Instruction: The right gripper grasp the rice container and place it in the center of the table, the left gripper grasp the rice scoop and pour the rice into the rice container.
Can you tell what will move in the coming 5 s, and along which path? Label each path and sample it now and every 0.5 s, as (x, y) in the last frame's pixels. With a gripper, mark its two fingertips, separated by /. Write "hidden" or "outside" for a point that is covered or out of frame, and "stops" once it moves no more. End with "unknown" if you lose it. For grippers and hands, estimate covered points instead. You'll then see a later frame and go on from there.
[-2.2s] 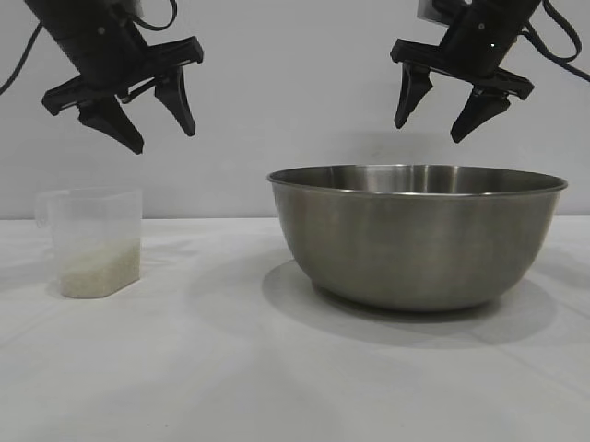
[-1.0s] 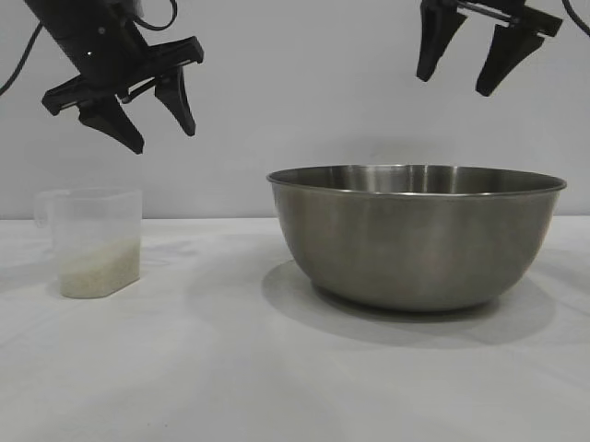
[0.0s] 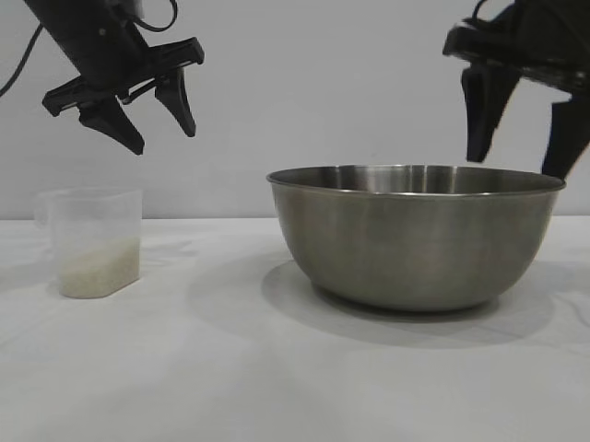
stainless steel bowl: (417, 234) (391, 224) (344, 205) (321, 220) (308, 235) stops
right gripper: (476, 161)/(550, 182) (478, 193)/(534, 206) (452, 203)/(473, 210) (439, 229)/(447, 233) (394, 226)/(439, 241) (388, 165)/(457, 182) (468, 93)/(533, 102) outside outside outside outside

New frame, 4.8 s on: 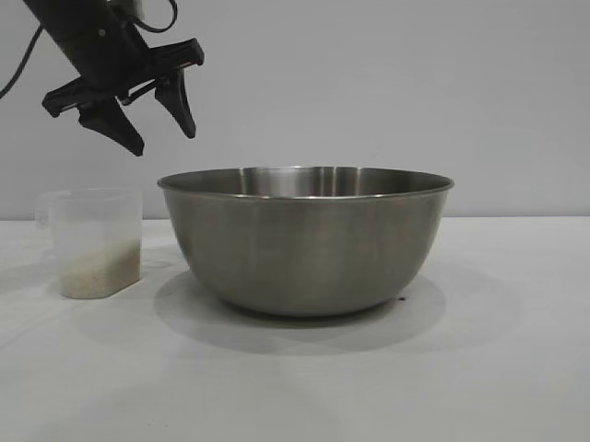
left gripper: (140, 155)/(193, 137) outside outside outside outside outside outside outside outside (20, 218)/(4, 195) (44, 217)/(33, 201)

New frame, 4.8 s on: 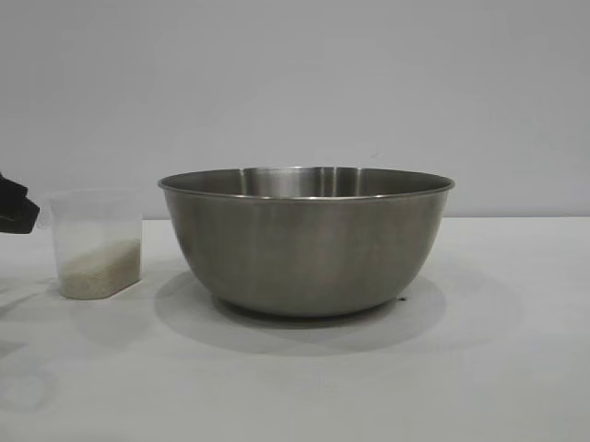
clear plastic measuring cup: (95, 240) (104, 240) (114, 240) (123, 233) (127, 169) (172, 68) (210, 60) (243, 56) (270, 65) (275, 83) (271, 86)
left gripper: (35, 218)/(23, 199) (59, 216)/(47, 204) (82, 213)/(71, 210) (98, 199)/(94, 198) (103, 138)/(99, 137) (139, 51)/(147, 33) (189, 18)/(196, 12) (238, 0)/(243, 0) (279, 6)/(286, 2) (286, 27)/(299, 16) (286, 36)/(302, 24)

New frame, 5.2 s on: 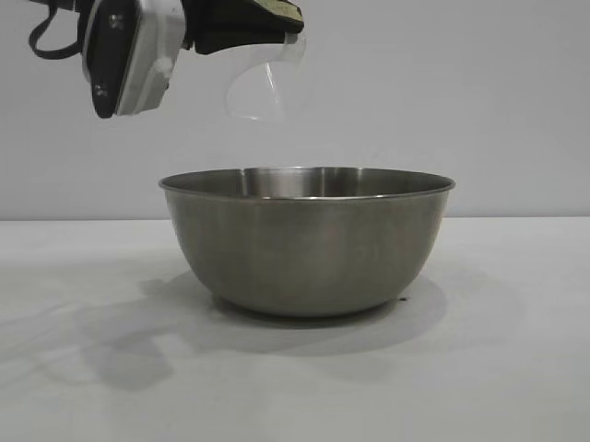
clear plastic measuring cup: (267, 84) (271, 72) (257, 49) (194, 46) (90, 133) (75, 230) (88, 235) (104, 240) stops
left gripper: (286, 38)/(302, 26) (292, 23)/(308, 11) (270, 0)/(274, 0) (187, 14)/(182, 11) (92, 96)/(89, 91) (79, 195)/(70, 194) (84, 211)/(45, 231) (77, 189)/(37, 201) (62, 151)/(5, 153) (23, 115)/(0, 120) outside

